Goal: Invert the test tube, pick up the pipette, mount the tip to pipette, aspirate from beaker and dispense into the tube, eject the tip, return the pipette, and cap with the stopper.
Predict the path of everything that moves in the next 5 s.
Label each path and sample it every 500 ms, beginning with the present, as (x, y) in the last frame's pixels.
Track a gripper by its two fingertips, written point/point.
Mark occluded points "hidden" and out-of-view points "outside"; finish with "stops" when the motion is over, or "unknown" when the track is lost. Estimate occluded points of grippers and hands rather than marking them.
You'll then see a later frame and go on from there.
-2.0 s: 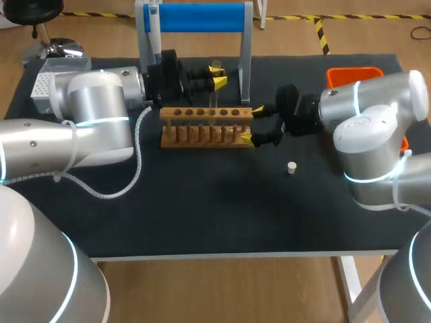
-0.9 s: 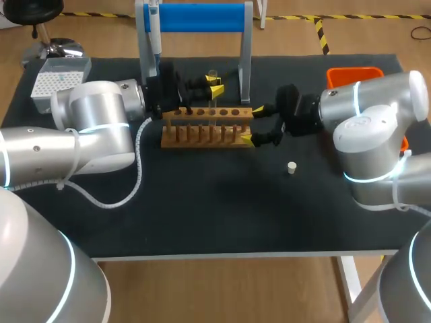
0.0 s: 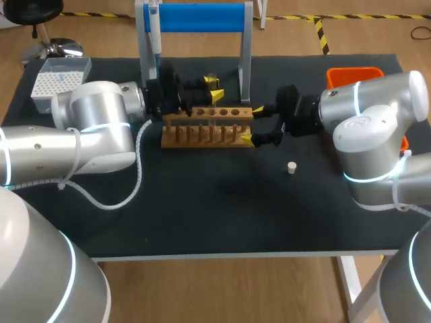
robot's left gripper: (220, 83)/(223, 90) (216, 74)/(225, 96) (186, 75)/(195, 95) (166, 79)/(176, 100) (157, 78)/(169, 98) (78, 86)/(99, 102) (27, 102)/(54, 113) (22, 100)/(53, 111) (33, 91)/(65, 100) (41, 85)/(72, 93) (40, 84)/(71, 89)

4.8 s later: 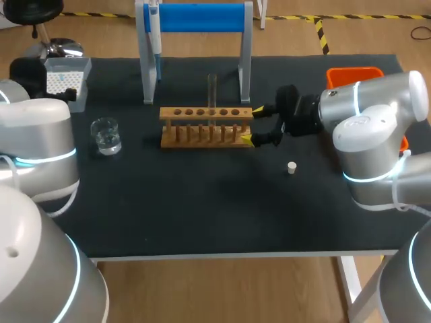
robot's left gripper: (41, 84)/(73, 90) (38, 82)/(69, 86) (39, 78)/(70, 81) (39, 75)/(69, 78) (40, 74)/(69, 76) (49, 73)/(64, 75) (52, 73)/(63, 74) (54, 72)/(63, 73) (55, 72)/(62, 73) (57, 73)/(64, 73) (58, 73)/(63, 74)

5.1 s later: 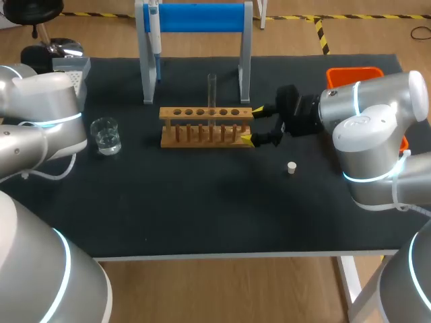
translucent blue pipette tip: hidden hidden hidden hidden hidden hidden (147, 76) (170, 89) (201, 92) (222, 90) (223, 90)
robot's left gripper: (59, 73)/(62, 73) (61, 73)/(63, 73) (60, 70)/(62, 71) (56, 60)/(59, 61) (64, 41)/(66, 41) (114, 39)/(116, 40) (149, 64)/(150, 66) (176, 78)/(177, 80) (210, 84)/(211, 86) (231, 78)/(232, 80) (233, 77)/(234, 79)

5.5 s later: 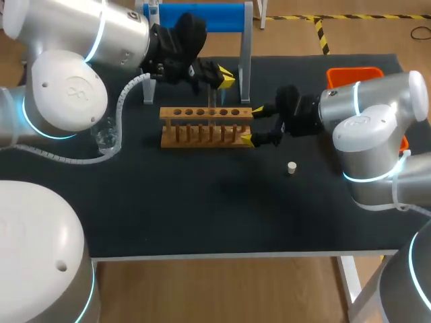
robot's right gripper: (240, 139)/(250, 117) (241, 138)/(250, 116) (253, 142)/(256, 115) (263, 138)/(261, 109) (255, 128)/(250, 101) (244, 121)/(238, 95) (234, 114)/(229, 94) (225, 108)/(221, 91) (221, 103)/(217, 88) (216, 100)/(213, 87) (213, 97)/(211, 89)

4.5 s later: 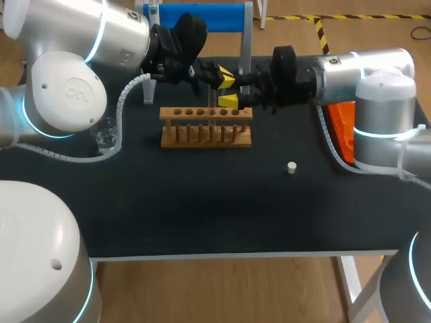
translucent blue pipette tip: (224, 90) (224, 90) (224, 91) (228, 94) (250, 106) (285, 125) (305, 140) (314, 149) (319, 155) stops
robot's left gripper: (232, 78)/(233, 80) (232, 78)/(233, 80) (232, 78)/(233, 81) (230, 74)/(235, 85) (227, 67)/(239, 93) (227, 66)/(239, 93) (227, 66)/(239, 93) (227, 66)/(239, 93) (227, 66)/(239, 93) (226, 66)/(239, 93) (167, 55)/(188, 75)
robot's right gripper: (216, 100)/(213, 87) (213, 97)/(211, 89) (212, 96)/(211, 92) (213, 96)/(213, 95) (235, 109)/(235, 107) (274, 128)/(273, 126) (299, 153)/(298, 151) (309, 157)/(308, 156) stops

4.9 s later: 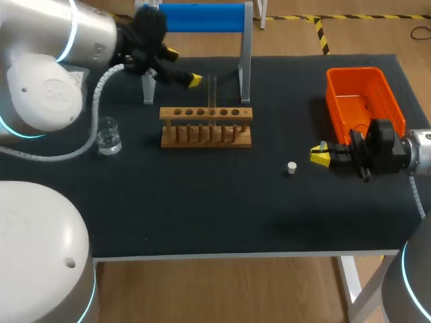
robot's left gripper: (179, 57)/(198, 77) (135, 52)/(161, 66) (123, 47)/(155, 54) (121, 41)/(155, 44) (124, 40)/(158, 41) (131, 37)/(165, 35) (135, 32)/(169, 31) (141, 26)/(174, 26) (143, 21)/(175, 21) (147, 20)/(170, 20) (146, 19)/(165, 20)

